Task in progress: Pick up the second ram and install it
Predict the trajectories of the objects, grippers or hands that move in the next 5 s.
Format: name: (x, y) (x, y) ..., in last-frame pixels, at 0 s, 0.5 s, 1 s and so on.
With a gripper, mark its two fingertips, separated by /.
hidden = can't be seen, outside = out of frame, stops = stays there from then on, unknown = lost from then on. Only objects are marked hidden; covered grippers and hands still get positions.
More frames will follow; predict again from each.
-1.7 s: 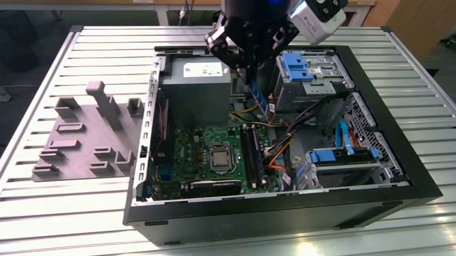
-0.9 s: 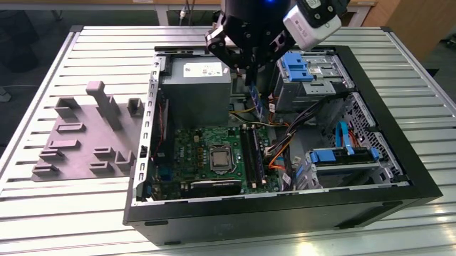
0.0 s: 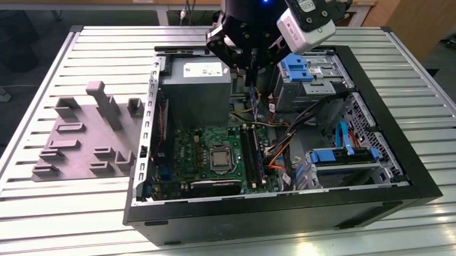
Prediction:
blue RAM stick: (254, 100) (254, 100) (254, 100) (256, 101) (259, 101) (260, 104) (262, 107) stops
gripper: (251, 87)/(249, 87) (251, 87)/(249, 87) (251, 87)/(249, 87) (252, 87)/(250, 87) (257, 88)/(254, 88) (256, 91)/(254, 91) (258, 94)/(256, 95) stops

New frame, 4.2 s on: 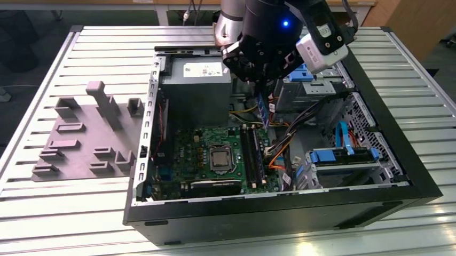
blue RAM stick: (263, 110) (263, 110) (262, 110) (262, 114) (261, 119) (260, 124) (259, 128) (259, 130) (259, 131) (259, 134) (258, 137)
gripper: (258, 97)/(256, 97) (258, 97)/(256, 97) (258, 98)/(256, 98) (258, 100)/(256, 100) (257, 106)/(255, 106) (257, 110)/(255, 110) (256, 114)/(254, 114) (256, 117)/(254, 117) (255, 117)/(254, 117) (256, 120)/(254, 120) (255, 123)/(253, 124)

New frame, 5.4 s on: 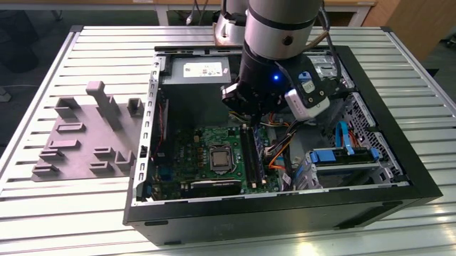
blue RAM stick: (258, 139) (257, 142) (257, 142) (257, 143) (256, 145) (256, 146) (256, 147) (256, 147) (255, 148) stops
gripper: (255, 126)/(253, 126) (254, 128)/(252, 128) (254, 128)/(252, 128) (254, 128)/(252, 128) (254, 131)/(252, 131) (253, 133)/(251, 134) (253, 134)/(251, 134) (253, 135)/(251, 135) (253, 135)/(251, 135) (253, 136)/(251, 136) (252, 139)/(250, 139)

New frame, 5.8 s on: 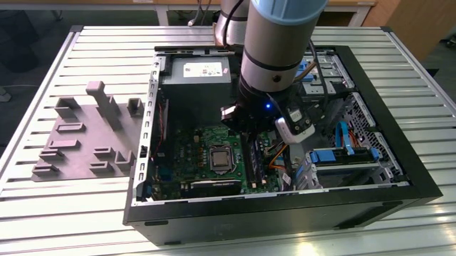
gripper: (252, 141)/(250, 141) (252, 141)/(250, 141) (252, 141)/(250, 141) (252, 142)/(250, 142) (251, 144)/(249, 144) (251, 145)/(249, 145) (252, 147)/(250, 147) stops

